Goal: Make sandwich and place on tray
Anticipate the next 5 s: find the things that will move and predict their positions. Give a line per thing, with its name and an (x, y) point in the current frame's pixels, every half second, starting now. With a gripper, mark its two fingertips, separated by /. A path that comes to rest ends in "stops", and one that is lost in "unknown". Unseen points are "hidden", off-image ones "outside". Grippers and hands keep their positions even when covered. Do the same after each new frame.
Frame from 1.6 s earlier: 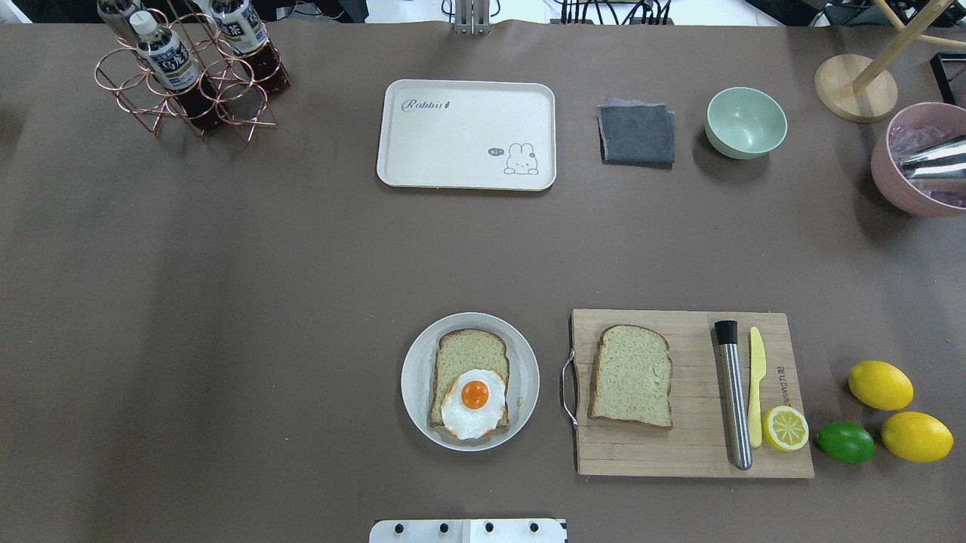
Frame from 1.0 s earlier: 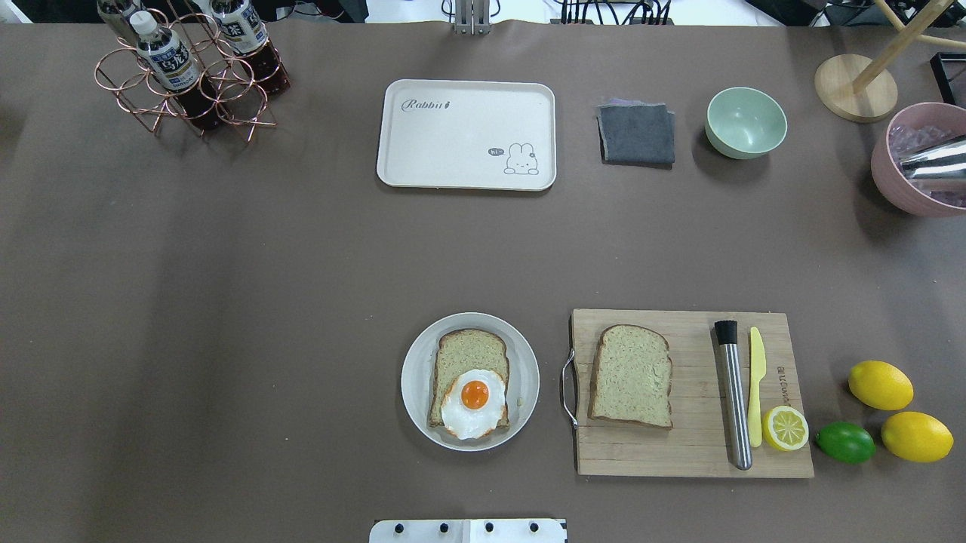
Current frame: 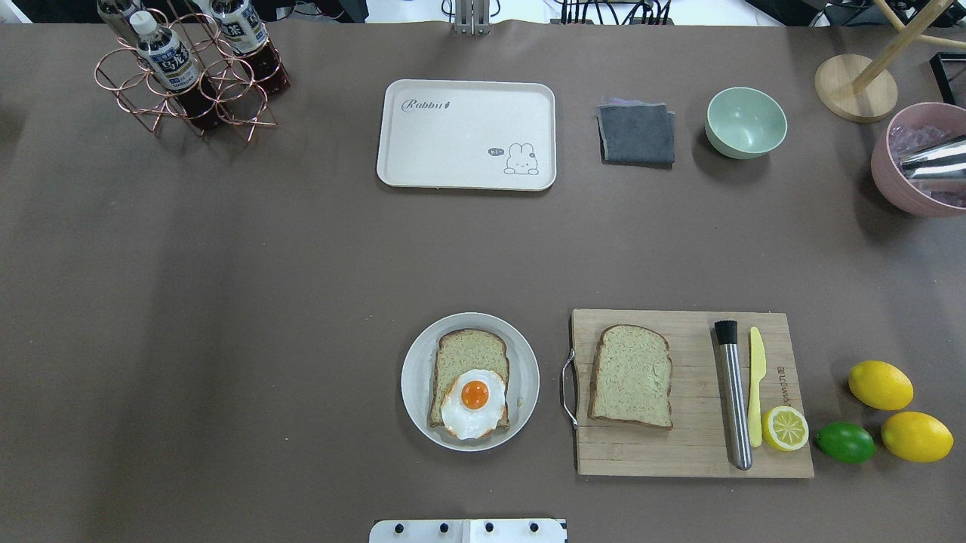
robot's left gripper: outside outside outside outside outside outside/(4, 151) (76, 186)/(126, 193) (183, 246)/(233, 249) (274, 302)/(324, 304) (296, 316)/(347, 319) (300, 318)/(351, 322)
robot's right gripper: outside outside outside outside outside outside (864, 218)/(924, 216) (744, 270)/(804, 277) (665, 318)/(723, 327) (627, 355)/(683, 366) (620, 376)/(669, 388)

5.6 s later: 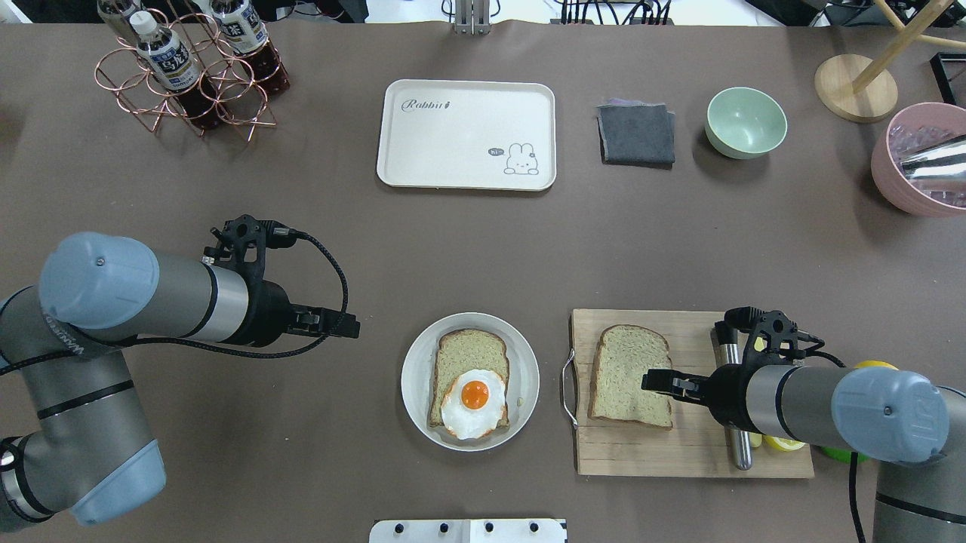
plain bread slice: (631, 376) (631, 376) (630, 375) (627, 368) (616, 346) (550, 341) (477, 357) (462, 378) stops
robot's left gripper: (304, 324)/(356, 329) (305, 324)/(357, 330) (305, 325)/(357, 330) (305, 325)/(357, 330) (307, 324)/(358, 330) (306, 325)/(358, 330) (305, 322)/(356, 327) (304, 321)/(355, 326) (304, 321)/(355, 325) (310, 322)/(362, 327) (324, 337)/(375, 343)
robot's right gripper: (648, 383)/(690, 394) (653, 387)/(689, 397) (648, 396)/(680, 404) (656, 400)/(661, 401) (650, 370)/(655, 371) (582, 356)/(585, 357) (508, 379)/(511, 379) (494, 402)/(498, 402) (491, 401)/(506, 402) (518, 332)/(574, 340) (667, 270)/(726, 270)

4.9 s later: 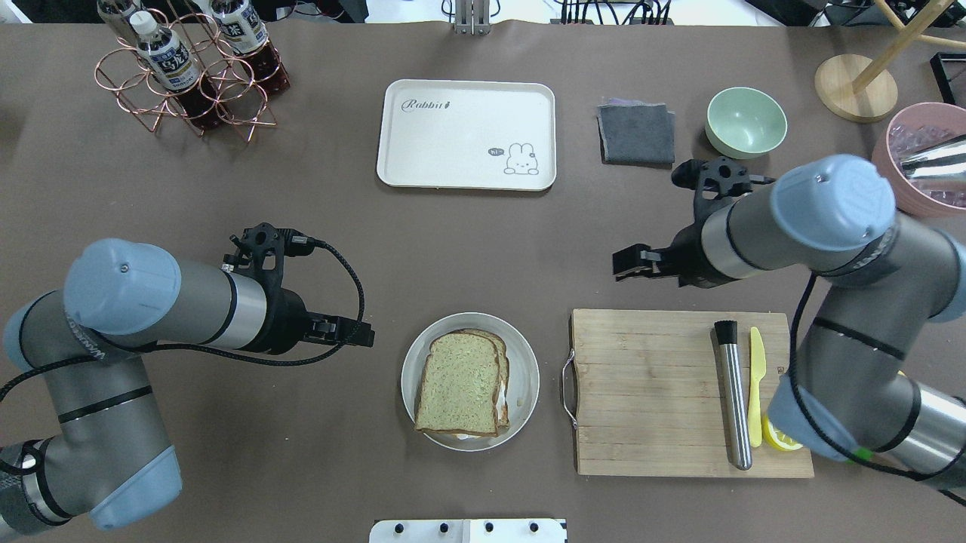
plain bread slice: (457, 383) (457, 383) (457, 383) (457, 383) (457, 383) (457, 385) (457, 394) (445, 340) (430, 271) (423, 174) (425, 101)
round white plate: (469, 382) (469, 382) (469, 382) (469, 382) (469, 382) (470, 382) (472, 384) (460, 331) (444, 263) (434, 167) (434, 95)
bread slice with brown crust: (469, 379) (469, 379) (469, 379) (469, 379) (469, 379) (470, 379) (472, 381) (460, 328) (445, 260) (436, 168) (435, 98)
fried egg: (474, 404) (474, 404) (474, 404) (474, 404) (474, 404) (474, 405) (474, 407) (462, 352) (447, 283) (437, 187) (436, 115)
robot's left gripper: (319, 331)/(370, 337) (351, 341)/(400, 347) (375, 340)/(424, 346) (376, 345)/(424, 351) (392, 363)/(416, 366) (399, 373)/(416, 375) (406, 374)/(411, 375) (409, 347)/(410, 347) (378, 259)/(379, 259) (358, 149)/(359, 149) (371, 84)/(373, 84)
robot's right gripper: (622, 279)/(681, 283) (808, 258)/(869, 249) outside outside outside stops

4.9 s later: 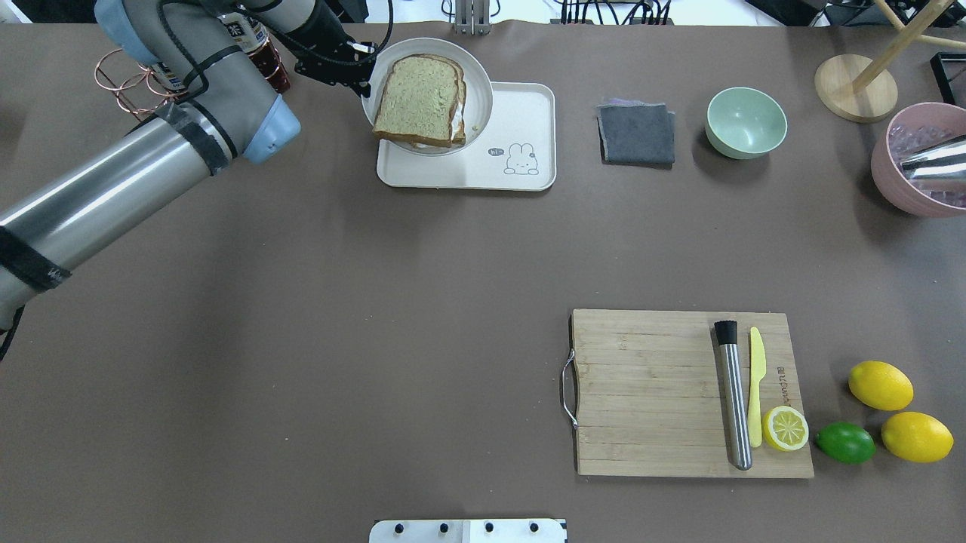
plain bread slice: (418, 101) (445, 101) (471, 118) (469, 123) stops
round white plate: (427, 95) (454, 95) (480, 112) (479, 121) stops
bread slice with brown crust: (429, 98) (453, 99) (477, 115) (477, 124) stops
fried egg: (430, 115) (454, 116) (478, 131) stops
robot's left gripper: (366, 95)/(367, 94) (392, 87)/(394, 86) (421, 107)/(423, 107) (410, 102)/(438, 103) (362, 120)/(411, 121) (245, 192)/(298, 196) (60, 204)/(112, 223) outside outside outside outside

